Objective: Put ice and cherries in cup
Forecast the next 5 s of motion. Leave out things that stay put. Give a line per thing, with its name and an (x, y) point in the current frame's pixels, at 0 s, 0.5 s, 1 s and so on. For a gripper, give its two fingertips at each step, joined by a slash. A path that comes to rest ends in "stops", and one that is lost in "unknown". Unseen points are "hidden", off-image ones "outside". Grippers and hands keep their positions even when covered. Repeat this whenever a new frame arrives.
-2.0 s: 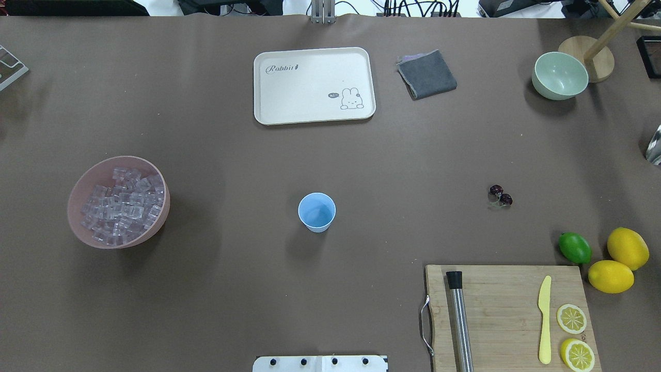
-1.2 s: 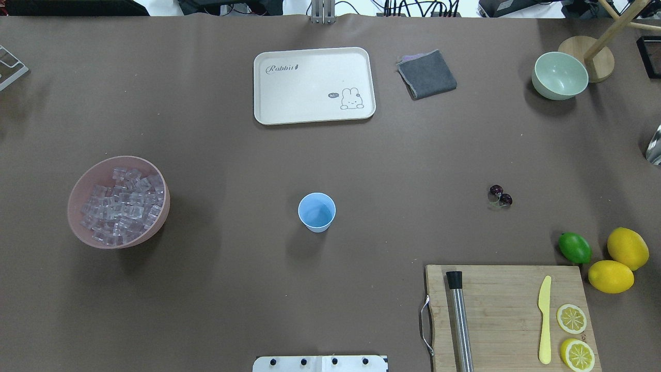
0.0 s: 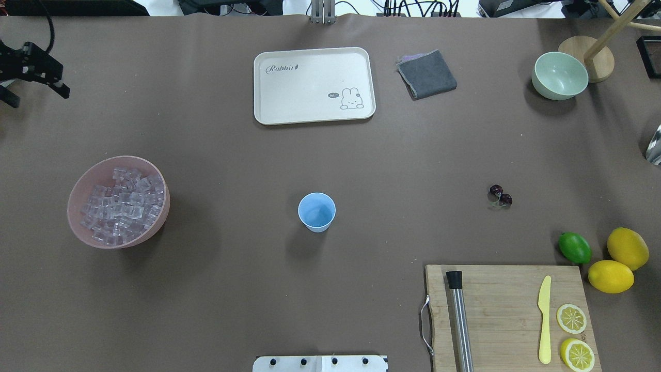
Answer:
robot's left gripper: (18, 103)/(64, 95) (63, 118)/(106, 107) (82, 136)/(123, 121) (98, 174)/(140, 158) (91, 207)/(134, 191) (97, 218)/(138, 202) (104, 218)/(143, 200) (115, 226)/(153, 208) (120, 227)/(155, 210) (131, 227)/(150, 218) (131, 221)/(143, 215)

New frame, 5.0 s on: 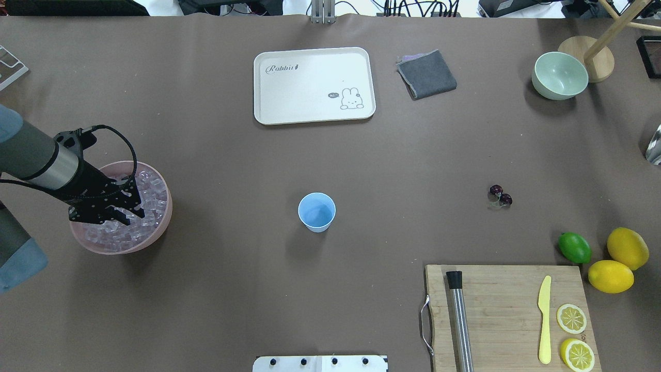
clear ice cube: (132, 216) (133, 182) (172, 141) (237, 136) (285, 161) (306, 188) (315, 211) (314, 217) stops
robot's left gripper: (130, 220)/(142, 214) (128, 192)/(140, 184) (169, 143)/(181, 135) (237, 144)/(248, 136) (284, 169)/(296, 164) (303, 193)/(316, 190) (312, 219)/(325, 216) (309, 221)/(328, 217) (288, 211)/(323, 204) (227, 172)/(265, 164) (138, 125)/(182, 125)

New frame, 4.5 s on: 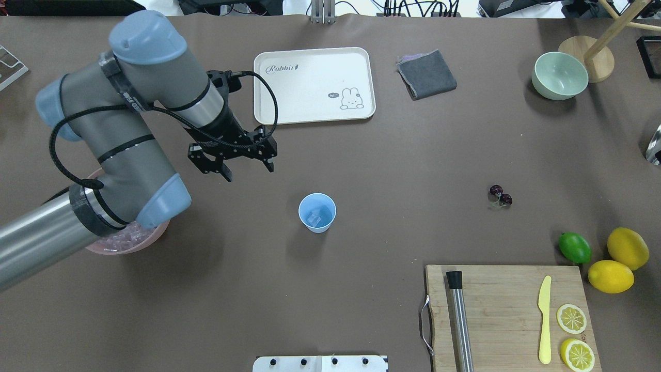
robot's left gripper: (232, 177)/(270, 168) (145, 126)/(189, 126) (71, 131)/(115, 139) (90, 166)/(130, 178) (92, 200)/(131, 215) (81, 211)/(119, 228) (86, 216)/(123, 233) (90, 219)/(125, 236) (89, 219)/(123, 236) (88, 219)/(120, 236) (92, 222)/(117, 235)

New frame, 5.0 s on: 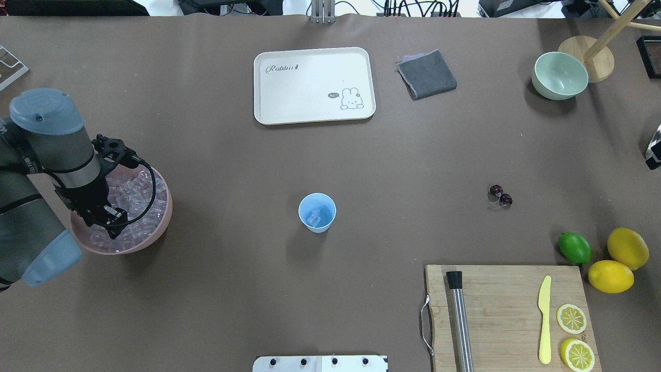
robot's left gripper: (93, 223)/(116, 235) (102, 227)/(104, 228) (98, 219)/(98, 220) (100, 211)/(109, 215) (94, 197)/(126, 213) (97, 199)/(129, 215) (102, 204)/(129, 217) (109, 210)/(126, 218) (116, 213)/(117, 213) (113, 208)/(121, 211) (123, 189)/(151, 202)

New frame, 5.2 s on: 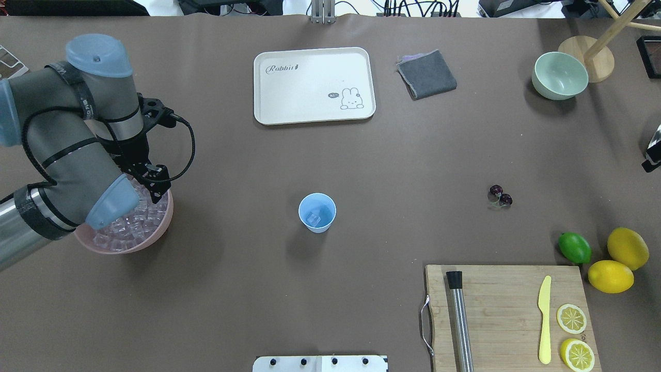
robot's left gripper: (123, 185)/(156, 200) (128, 184)/(158, 197) (135, 189)/(152, 197) (141, 193)/(142, 194) (133, 191)/(134, 191) (114, 193)/(140, 203) (94, 217)/(140, 217) (96, 228)/(141, 218) (111, 221)/(152, 206) (116, 226)/(156, 207) (119, 232)/(160, 214)

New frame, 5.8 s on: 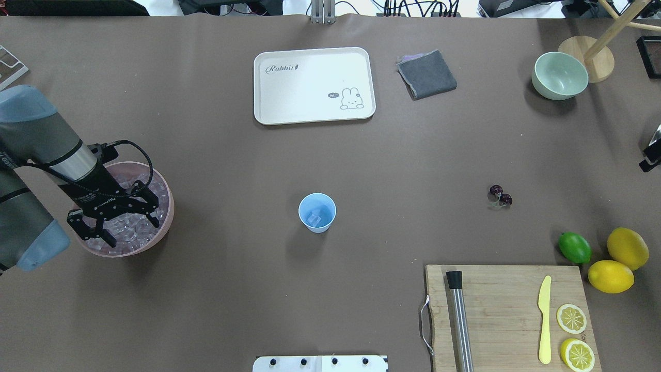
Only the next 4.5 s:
clear ice cube: (143, 234) (143, 233) (143, 233) (145, 232) (147, 232) (150, 226) (154, 218) (159, 208) (185, 183) (231, 169)
robot's left gripper: (117, 243)/(157, 226) (119, 245)/(158, 226) (123, 244)/(161, 225) (128, 242)/(164, 222) (137, 240)/(164, 224) (150, 236)/(160, 230) (152, 230)/(162, 224) (153, 211)/(163, 204) (172, 186)/(182, 179) (228, 171)/(237, 164)

